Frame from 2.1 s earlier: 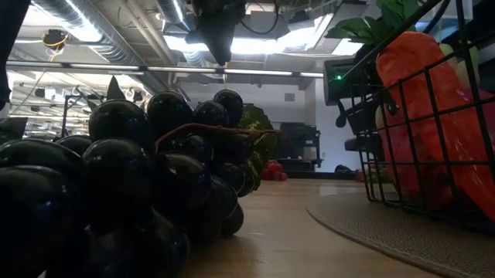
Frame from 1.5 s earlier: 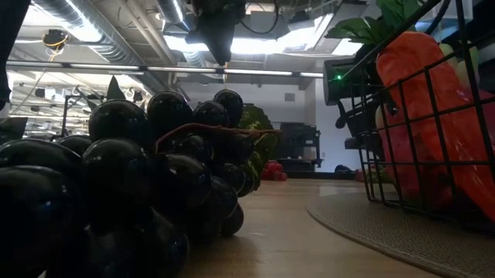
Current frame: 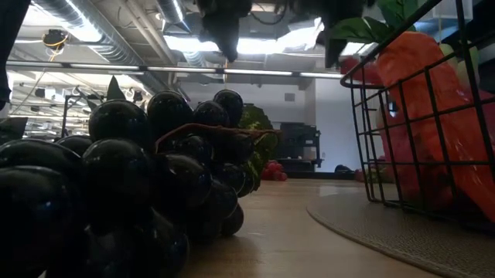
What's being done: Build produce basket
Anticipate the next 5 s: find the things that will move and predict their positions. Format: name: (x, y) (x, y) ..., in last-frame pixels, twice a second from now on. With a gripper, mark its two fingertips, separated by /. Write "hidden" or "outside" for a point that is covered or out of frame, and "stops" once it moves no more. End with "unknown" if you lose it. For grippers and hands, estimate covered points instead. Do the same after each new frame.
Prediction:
red pepper: (370, 73) (405, 53) (440, 32) (475, 12) hidden hidden hidden hidden hidden hidden hidden
robot's left gripper: (236, 60)/(238, 57) (262, 32)/(261, 26) (270, 22)/(268, 16) (276, 12)/(274, 5) (275, 17)/(274, 10) (277, 19)/(277, 12) stops
robot's right gripper: (330, 65)/(330, 65) outside outside (436, 22)/(436, 22) (453, 70)/(453, 70) (489, 74)/(489, 74) outside (480, 40)/(480, 40) (475, 60)/(473, 62) (460, 59)/(458, 62) (441, 59)/(435, 72)

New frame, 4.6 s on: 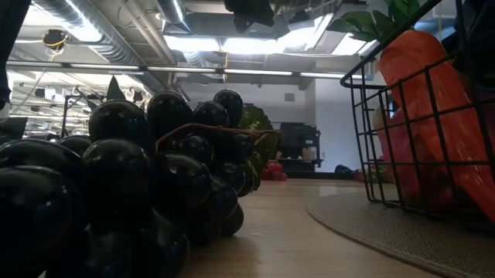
robot's left gripper: (275, 21)/(275, 14) (274, 21)/(274, 15) (274, 22)/(274, 15) (247, 44)/(248, 37) (239, 50)/(241, 44) (237, 54)/(239, 48) (243, 52)/(246, 46) (247, 50)/(250, 44) stops
robot's right gripper: (459, 60)/(458, 61) (442, 56)/(434, 71) outside outside (432, 47)/(438, 49) (461, 71)/(463, 74) (380, 107)/(384, 109) (375, 151)/(381, 152) (371, 167)/(377, 168) (369, 180)/(376, 181) (372, 179)/(378, 179)

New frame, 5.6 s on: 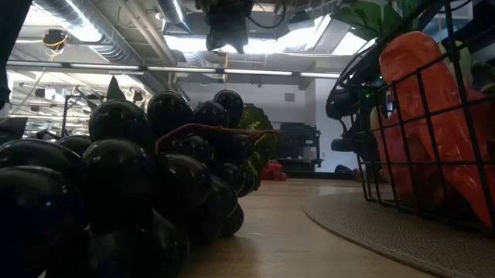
purple sweet potato: (371, 175) (357, 151) (349, 90) hidden hidden hidden hidden hidden hidden hidden hidden
robot's left gripper: (246, 50)/(248, 44) (246, 50)/(248, 44) (250, 38)/(250, 31) (254, 20)/(252, 11) outside outside outside outside outside outside (232, 15)/(235, 8)
robot's right gripper: (377, 182)/(377, 182) (382, 153)/(382, 153) (391, 84)/(391, 84) outside outside outside outside outside outside outside outside

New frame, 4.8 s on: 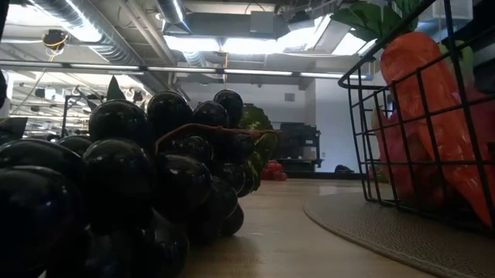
robot's left gripper: outside (234, 34)/(240, 28) (239, 100)/(246, 97) (251, 146)/(258, 144) (243, 159)/(250, 157) (245, 166)/(252, 164) (247, 167)/(254, 165) (250, 152)/(256, 150) (242, 150)/(248, 148) (243, 159)/(249, 158) (243, 168)/(249, 167)

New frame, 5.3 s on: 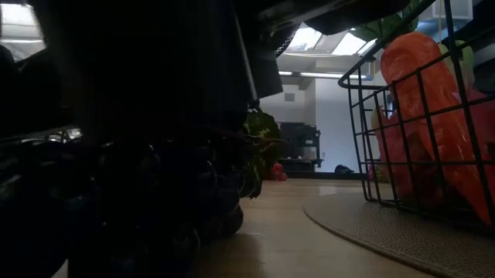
dark green cucumber: hidden hidden hidden (254, 56) hidden hidden hidden (492, 6) (478, 25) (465, 38) (475, 53)
black wire basket: (429, 124) (429, 124) (429, 124) (429, 124) (429, 124) (429, 124) (429, 124) (429, 124) (429, 124) (420, 124) (416, 125)
orange carrot with leaves: (435, 117) (435, 117) (435, 117) (435, 117) (435, 117) (435, 117) (435, 117) (435, 117) (435, 117) (415, 121) (406, 122)
round brown placemat: (418, 225) (418, 225) (418, 225) (418, 225) (418, 225) (418, 225) (418, 225) (418, 225) (418, 225) (405, 229) (399, 231)
robot's left gripper: (243, 169)/(248, 168) (243, 171)/(243, 171) (244, 145)/(244, 145) (263, 75)/(263, 75) outside outside outside outside outside outside outside

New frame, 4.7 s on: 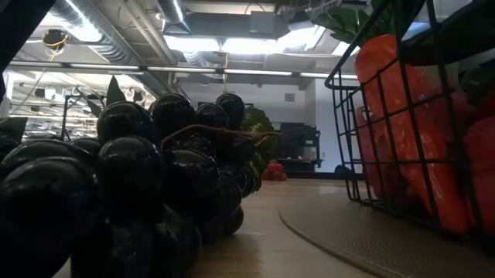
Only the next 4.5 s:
dark green cucumber: (458, 39) (486, 63) stops
robot's left gripper: outside outside outside outside (165, 13)/(172, 10) (99, 64)/(105, 64) outside outside outside outside

